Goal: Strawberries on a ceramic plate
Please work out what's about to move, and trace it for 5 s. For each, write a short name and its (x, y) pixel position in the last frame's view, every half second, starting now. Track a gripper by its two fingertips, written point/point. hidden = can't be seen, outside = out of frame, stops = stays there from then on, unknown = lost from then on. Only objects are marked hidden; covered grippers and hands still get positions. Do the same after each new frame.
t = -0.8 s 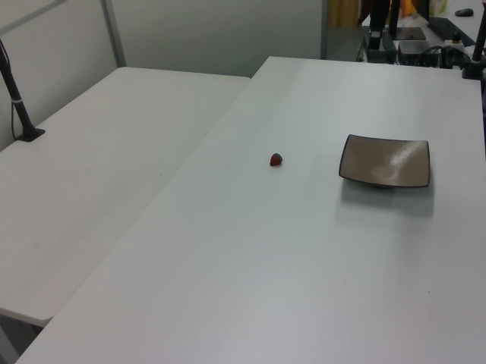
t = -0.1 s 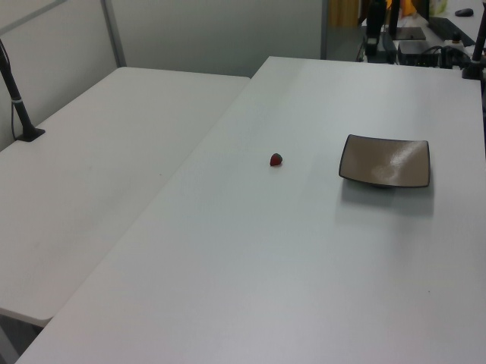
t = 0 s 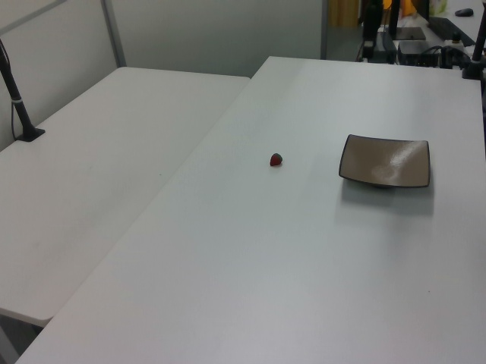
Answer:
red strawberry: (276, 160) (276, 160) (276, 160) (276, 160) (276, 160) (276, 160) (276, 160) (276, 160) (278, 152) (293, 121) (328, 83)
gripper: (370, 46)/(367, 57) (339, 65)/(333, 76) (313, 87)/(304, 100) (294, 118)/(284, 131) (282, 136)/(272, 150) (277, 146)/(268, 161) (277, 152)/(270, 164) (275, 158)/(272, 163) (274, 153)/(271, 159) (291, 117)/(288, 122) (326, 80)/(323, 85)

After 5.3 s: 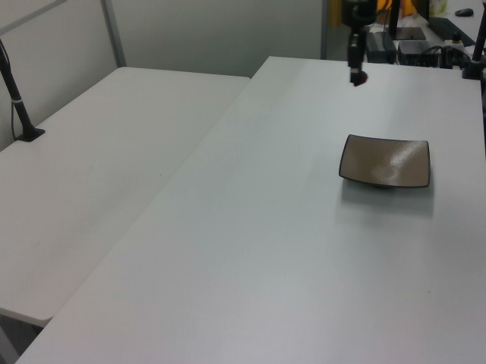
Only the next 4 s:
red strawberry: (360, 78) (389, 103) (384, 135) (380, 157) (379, 165) (378, 172) stops
gripper: (357, 77)/(355, 82) (386, 103)/(385, 109) (381, 133)/(380, 139) (377, 155)/(376, 161) (377, 161)/(376, 167) (377, 150)/(373, 166) (366, 69)/(356, 82) (367, 25)/(356, 31) (360, 37)/(351, 45)

